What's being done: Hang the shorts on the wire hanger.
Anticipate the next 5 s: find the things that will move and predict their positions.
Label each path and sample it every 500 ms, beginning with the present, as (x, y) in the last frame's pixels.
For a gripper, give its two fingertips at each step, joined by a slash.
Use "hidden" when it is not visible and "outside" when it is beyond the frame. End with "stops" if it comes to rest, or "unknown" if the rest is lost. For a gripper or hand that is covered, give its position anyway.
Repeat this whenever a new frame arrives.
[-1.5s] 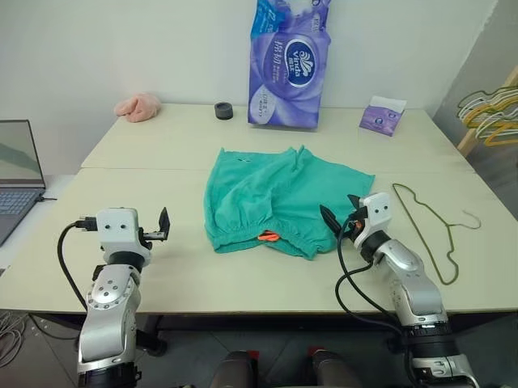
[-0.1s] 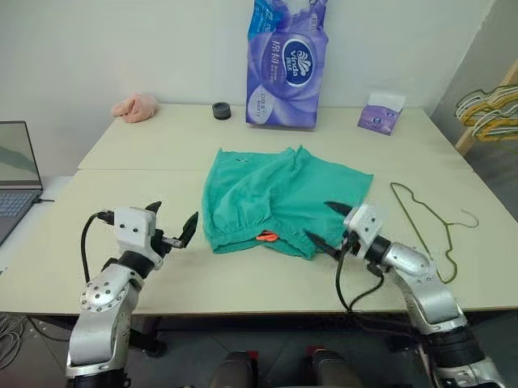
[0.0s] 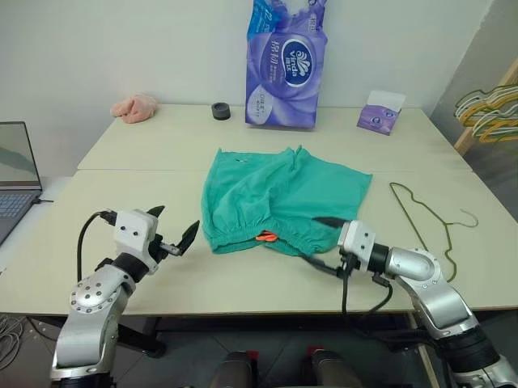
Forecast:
green shorts: (278, 200) (283, 200) (289, 201) (294, 197) (291, 196) (289, 196) (287, 196) (291, 191) (295, 194) (297, 199) (303, 193)
olive green wire hanger: (431, 228) (431, 228) (431, 228) (427, 225) (421, 223) (419, 224) (415, 222) (415, 222) (410, 220) (406, 219) (403, 217)
left gripper: (165, 205)/(200, 220) (175, 211)/(207, 228) (185, 217)/(213, 237) (200, 224)/(225, 246) (199, 224)/(222, 246) (199, 229)/(219, 252) (199, 228)/(219, 253) (215, 204)/(233, 235) (226, 204)/(238, 235) (208, 211)/(216, 231) (221, 203)/(222, 208)
right gripper: (299, 255)/(312, 218) (309, 254)/(316, 230) (319, 252)/(319, 242) (349, 243)/(345, 229) (308, 256)/(305, 225) (269, 265)/(269, 237) (265, 251)/(266, 244) (287, 233)/(287, 229) (307, 231)/(307, 226) (329, 230)/(329, 225) (338, 210)/(338, 204)

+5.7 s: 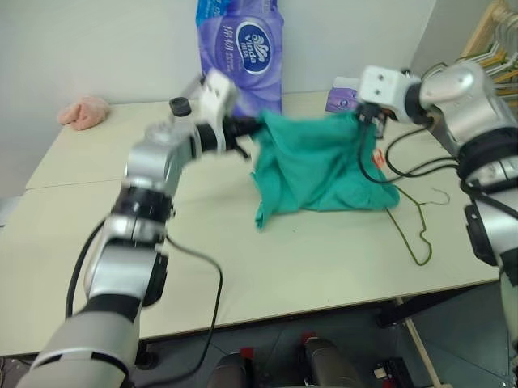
green shorts: (319, 165) (276, 116) (262, 167) (266, 222) (271, 224) (266, 226) (259, 227) (258, 228) (258, 229) stops
olive green wire hanger: (404, 213) (397, 209) (396, 211) (402, 213) (408, 216) (405, 215) (399, 213) (399, 202) (399, 176) (350, 176) (298, 181)
left gripper: (263, 122)/(263, 127) (214, 84)/(214, 90) (198, 205)/(199, 210) (199, 298)/(200, 310) (217, 272)/(220, 304) (241, 230)/(244, 271) (251, 213)/(255, 252) (239, 193)/(249, 228) (216, 160)/(237, 185) (223, 183)/(238, 203) (232, 207)/(240, 223)
right gripper: (355, 117)/(355, 112) (330, 106)/(331, 102) (325, 184)/(325, 179) (329, 251)/(328, 241) (337, 249)/(339, 222) (374, 225)/(383, 203) (404, 215)/(411, 210) (409, 203)/(411, 199) (414, 170)/(417, 166) (366, 166)/(367, 162) (314, 167)/(314, 163)

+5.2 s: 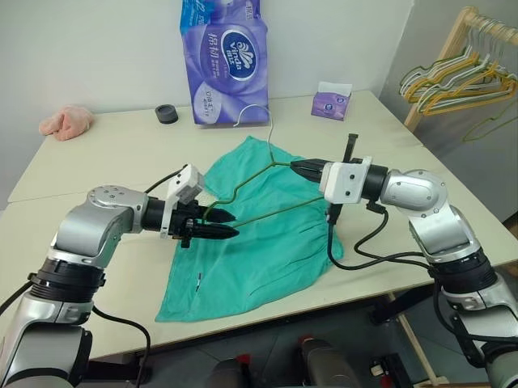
green shorts: (253, 230) (253, 230) (255, 230) (253, 230) (253, 230) (253, 230) (252, 230) (250, 230) (247, 233) (243, 236) (243, 234)
olive green wire hanger: (274, 183) (276, 188) (278, 188) (284, 201) (302, 197) (320, 193) (352, 201) (394, 219) (379, 211) (353, 216) (349, 207)
left gripper: (236, 218)/(240, 233) (236, 226)/(238, 232) (235, 222)/(237, 227) (236, 224)/(238, 230) (226, 201)/(231, 209) (216, 177)/(224, 188) (217, 186)/(226, 198) (232, 214)/(237, 227) (225, 212)/(231, 225) (221, 210)/(227, 223) (218, 208)/(225, 220)
right gripper: (290, 167)/(290, 163) (291, 178)/(291, 170) (327, 201)/(342, 161) (321, 237)/(325, 204) (333, 235)/(336, 214) (345, 233)/(348, 225) (370, 245)/(371, 242) (403, 268)/(405, 264) (389, 258)/(390, 255) (374, 257)/(376, 254) (373, 246)/(375, 242)

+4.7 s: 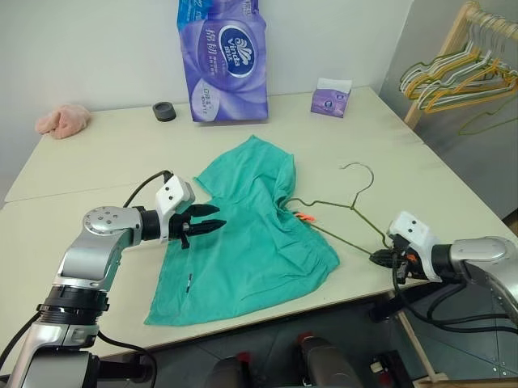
green shorts: (241, 237) (243, 233) (244, 231) (244, 229) (244, 227) (244, 226) (246, 221) (239, 207) (248, 188) (241, 187) (241, 185)
olive green wire hanger: (342, 220) (352, 201) (358, 218) (364, 231) (371, 211) (349, 211) (341, 208) (325, 196) (335, 176) (318, 172) (314, 155)
left gripper: (220, 209)/(227, 221) (216, 207)/(224, 219) (220, 221)/(226, 235) (224, 240)/(228, 254) (225, 244)/(229, 258) (228, 246)/(231, 259) (227, 245)/(231, 258) (228, 241)/(233, 254) (230, 239)/(235, 252) (234, 236)/(239, 249) (230, 200)/(242, 219)
right gripper: (369, 259)/(371, 255) (375, 239)/(377, 236) (382, 260)/(383, 257) (386, 279)/(388, 275) (387, 256)/(389, 253) (369, 254)/(370, 251) (360, 249)/(361, 246) (325, 240)/(327, 237) (321, 215)/(323, 213) (308, 211)/(309, 208) (307, 192)/(309, 189)

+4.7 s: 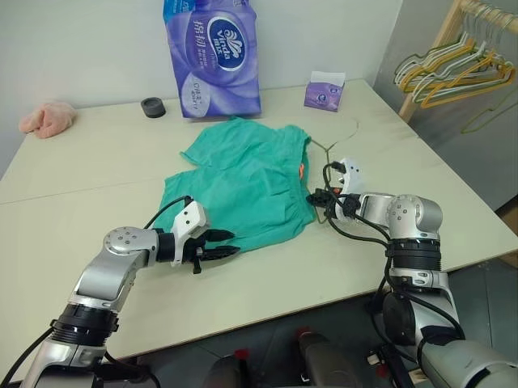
green shorts: (240, 186) (241, 185) (228, 191) (216, 200) (211, 206) (214, 208) (210, 209) (211, 208) (223, 209) (235, 213) (242, 218)
olive green wire hanger: (318, 164) (311, 146) (277, 148) (257, 163) (253, 172) (260, 170) (257, 159) (257, 152) (255, 147) (251, 151) (246, 164)
left gripper: (236, 235)/(240, 249) (225, 170)/(244, 192) (196, 78)/(214, 121) (210, 121)/(218, 166) (210, 163)/(213, 177) (217, 178)/(219, 183) (215, 177)/(217, 181) (215, 172)/(217, 176) (214, 171)/(216, 176) (210, 176)/(213, 181) (203, 184)/(205, 189)
right gripper: (306, 199)/(308, 196) (308, 187)/(311, 183) (295, 188)/(297, 184) (286, 194)/(288, 191) (286, 196)/(289, 192) (312, 209)/(322, 187) (316, 230)/(339, 209) (277, 220)/(300, 206) (299, 207)/(309, 200) (318, 198)/(320, 194) (326, 196)/(329, 192)

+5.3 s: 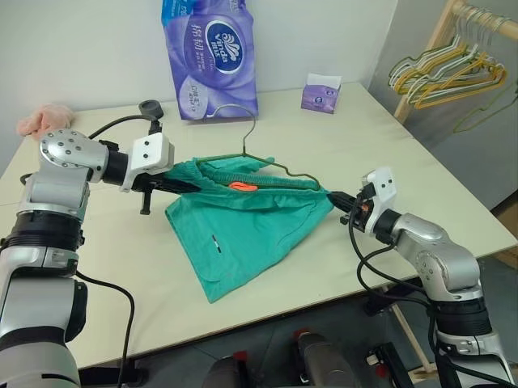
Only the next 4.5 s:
green shorts: (243, 219) (244, 220) (241, 222) (243, 224) (246, 225) (247, 228) (289, 231) (358, 234) (427, 238) (476, 203)
olive green wire hanger: (244, 168) (244, 179) (248, 189) (255, 194) (259, 198) (261, 199) (315, 198) (406, 200) (497, 202) hidden
left gripper: (199, 186)/(202, 190) (195, 192)/(197, 196) (202, 203)/(204, 207) (208, 209)/(211, 213) (214, 212)/(216, 216) (210, 204)/(215, 223) (229, 194)/(234, 225) (266, 189)/(270, 224) (303, 184)/(306, 222) (339, 173)/(343, 215)
right gripper: (327, 196)/(329, 192) (323, 194)/(325, 190) (307, 201)/(313, 189) (307, 224)/(321, 192) (294, 223)/(301, 206) (291, 223)/(294, 216) outside outside outside outside

